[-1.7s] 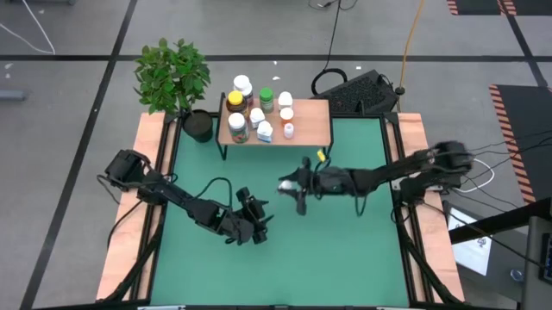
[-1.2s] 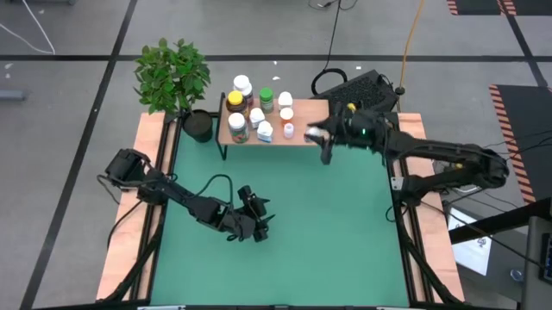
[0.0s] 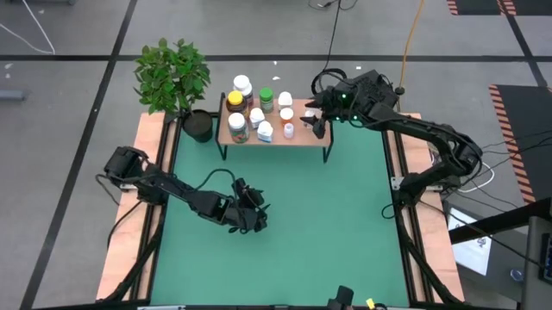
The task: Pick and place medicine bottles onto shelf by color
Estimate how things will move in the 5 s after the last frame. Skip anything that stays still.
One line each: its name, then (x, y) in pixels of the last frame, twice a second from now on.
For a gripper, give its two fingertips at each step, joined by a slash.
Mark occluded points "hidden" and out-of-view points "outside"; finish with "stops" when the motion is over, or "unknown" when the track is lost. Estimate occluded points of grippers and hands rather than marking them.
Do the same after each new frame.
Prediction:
robot's left gripper: (264, 192)/(270, 204) (244, 180)/(252, 192) (243, 180)/(249, 191) (239, 176)/(240, 180) (222, 175)/(222, 176) (220, 175)/(220, 175) (219, 169)/(219, 169) (214, 171)/(214, 171) stops
robot's right gripper: (300, 117)/(305, 106) (311, 131)/(313, 118) (318, 172)/(319, 164) (331, 178)/(331, 177) (342, 188)/(342, 188) (350, 188)/(350, 188) (346, 186)/(346, 186) (350, 190)/(350, 190) stops

